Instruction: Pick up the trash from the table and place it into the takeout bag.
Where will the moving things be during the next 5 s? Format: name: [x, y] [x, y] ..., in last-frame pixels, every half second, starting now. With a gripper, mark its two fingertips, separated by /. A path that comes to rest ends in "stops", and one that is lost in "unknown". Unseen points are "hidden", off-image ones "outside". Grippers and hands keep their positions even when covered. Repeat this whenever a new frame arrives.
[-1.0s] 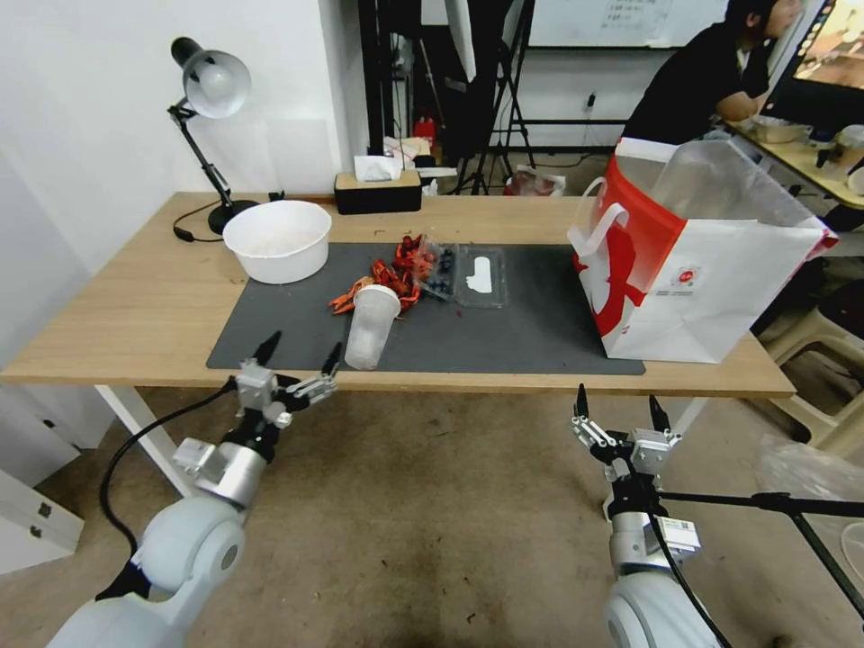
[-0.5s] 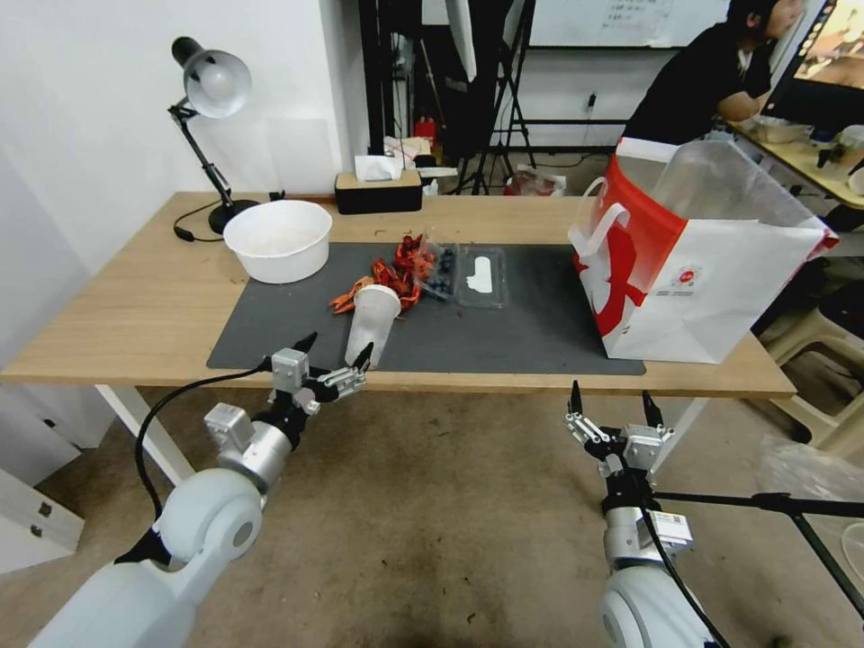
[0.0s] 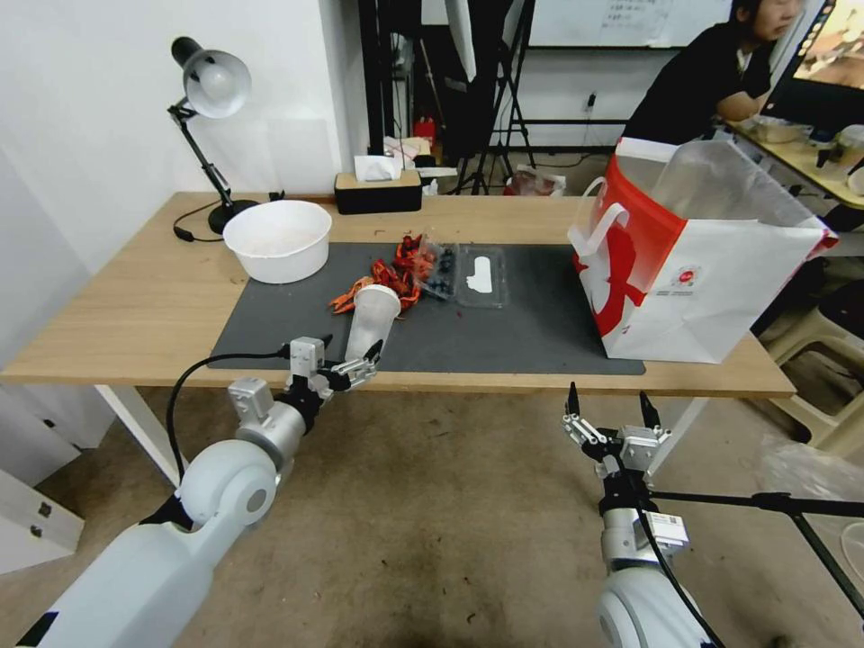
translucent plastic cup: [371, 325] [372, 325] [393, 303] [445, 248] [496, 192] [585, 144] [682, 123] [721, 150] [715, 182] hidden hidden
robot's left gripper: [335, 338]/[383, 343] [352, 348]/[381, 351] [360, 345]/[385, 349] [383, 293]/[407, 304] [453, 223]/[475, 237] [552, 159]/[577, 176] [642, 147]/[667, 167] [693, 156]/[717, 179] [652, 144]/[701, 183] [516, 146]/[569, 160] [394, 191]/[443, 201]
robot's right gripper: [639, 392]/[573, 384] [639, 393]/[573, 385] [638, 395]/[572, 387] [638, 396]/[572, 387] [642, 394]/[575, 385] [647, 390]/[580, 381] [646, 392]/[580, 382] [650, 393]/[583, 382] stops

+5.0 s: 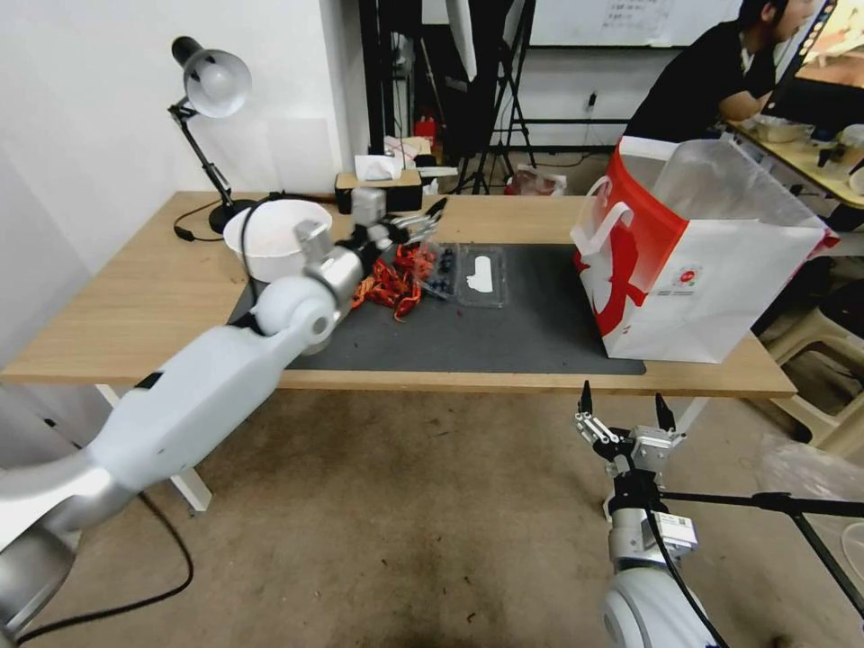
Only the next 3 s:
robot's left gripper: [394, 191]/[443, 201] [334, 231]/[382, 239] [296, 268]/[347, 277] [281, 319]/[335, 331] [259, 341]/[316, 352] [252, 361]/[309, 370] [244, 369]/[301, 377]
robot's right gripper: [654, 394]/[586, 383] [646, 396]/[579, 386] [644, 398]/[577, 389] [647, 400]/[580, 390] [631, 390]/[566, 383] stops

